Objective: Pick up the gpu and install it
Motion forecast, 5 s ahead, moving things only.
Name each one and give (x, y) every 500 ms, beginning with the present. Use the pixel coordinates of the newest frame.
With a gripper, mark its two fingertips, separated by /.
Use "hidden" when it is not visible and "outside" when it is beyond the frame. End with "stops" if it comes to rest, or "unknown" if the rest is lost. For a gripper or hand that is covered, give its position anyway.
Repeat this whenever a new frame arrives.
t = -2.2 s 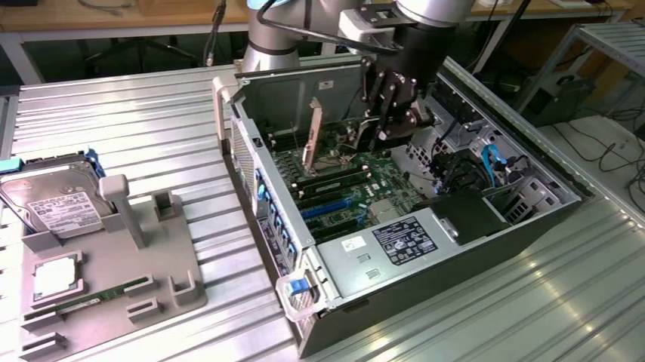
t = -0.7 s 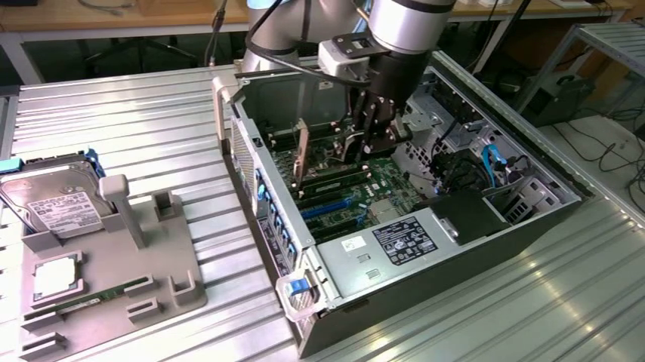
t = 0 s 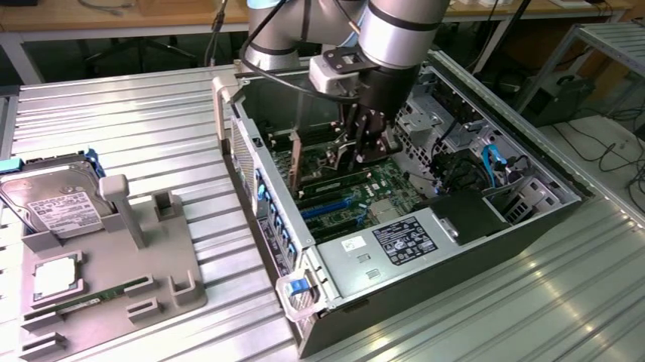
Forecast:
graphics card with metal bracket: (342, 158) (339, 162) (337, 166) (335, 169) (333, 172) (331, 175) (328, 180) (326, 184) (324, 186) (323, 189) (321, 191)
gripper: (350, 158)/(355, 167) (348, 162)/(353, 171) (345, 165)/(351, 174) (344, 168)/(349, 177) (342, 171)/(347, 179) (342, 175)/(347, 184) (339, 180)/(344, 188) (337, 183)/(342, 192) (336, 186)/(341, 195) (335, 188)/(340, 196) (333, 190)/(338, 199)

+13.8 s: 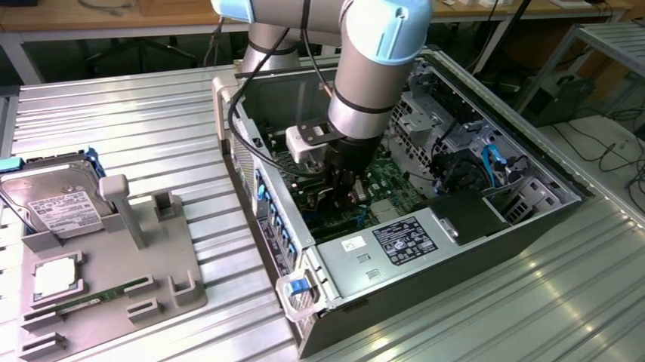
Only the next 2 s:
gripper: (329, 196)/(336, 208) (332, 188)/(339, 201) (335, 179)/(342, 191) (336, 174)/(343, 186) (339, 178)/(341, 182)

